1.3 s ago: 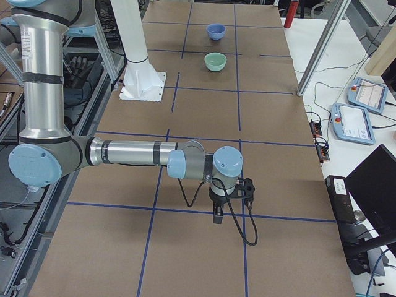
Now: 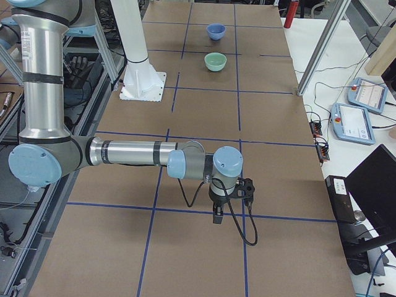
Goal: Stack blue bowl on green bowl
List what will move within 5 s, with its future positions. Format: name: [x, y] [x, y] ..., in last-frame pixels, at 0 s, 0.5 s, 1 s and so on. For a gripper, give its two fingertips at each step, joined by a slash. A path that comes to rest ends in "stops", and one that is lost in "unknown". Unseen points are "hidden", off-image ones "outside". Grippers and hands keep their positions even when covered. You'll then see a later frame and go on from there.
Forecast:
blue bowl: [216, 32] [216, 32] [216, 32] [216, 32] [215, 32] [215, 34] [216, 39] [217, 44] [216, 51] [215, 56] [215, 57]
left gripper: outside outside outside [217, 27]/[217, 22] [215, 27]/[215, 24] [214, 28]/[214, 27] [214, 33]/[213, 32] [213, 38]/[212, 37] [212, 45]/[211, 43] [211, 50]/[210, 48] [212, 51]/[211, 49]

